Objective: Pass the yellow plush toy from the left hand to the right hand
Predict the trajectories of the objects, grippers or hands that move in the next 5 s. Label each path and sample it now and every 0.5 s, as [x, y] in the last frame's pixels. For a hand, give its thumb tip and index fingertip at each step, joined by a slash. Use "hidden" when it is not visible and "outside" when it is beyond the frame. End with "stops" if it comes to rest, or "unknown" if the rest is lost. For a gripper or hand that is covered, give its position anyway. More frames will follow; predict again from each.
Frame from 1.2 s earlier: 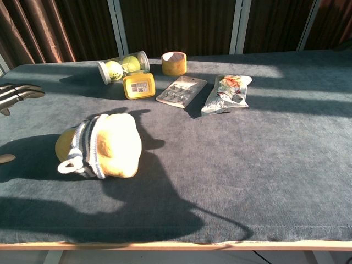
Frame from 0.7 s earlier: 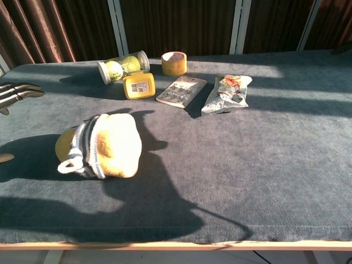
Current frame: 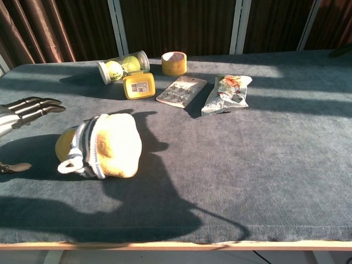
yellow plush toy with striped scarf: [100, 146] [101, 148] [107, 145] [125, 135] [161, 140] [181, 143] [181, 138] [179, 135] [177, 135] stops
left robot hand: [31, 166]/[65, 109] [54, 173]/[86, 122] [68, 162]/[90, 126] [89, 144]/[103, 117] [127, 146]/[140, 118] [148, 152]/[159, 124] [145, 153]/[160, 116] [81, 152]/[107, 91] outside outside outside
right robot hand: [351, 110]/[329, 56] [351, 113]/[327, 60] [351, 115]/[326, 61] [351, 117]/[326, 63] outside outside outside outside [348, 113]/[323, 53] [272, 132]/[248, 73] [198, 149]/[179, 95]

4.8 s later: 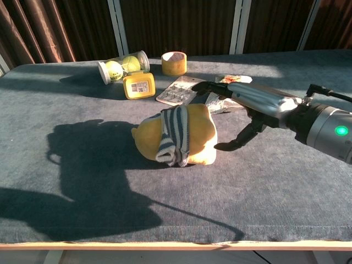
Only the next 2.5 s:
yellow plush toy with striped scarf: [177, 135] [171, 139] [195, 109] [295, 105] [329, 118] [325, 121]
right robot hand: [215, 146]/[192, 89] [173, 153]/[159, 104] [195, 121]/[186, 81] [300, 116]/[284, 80] [346, 118]/[319, 69] outside

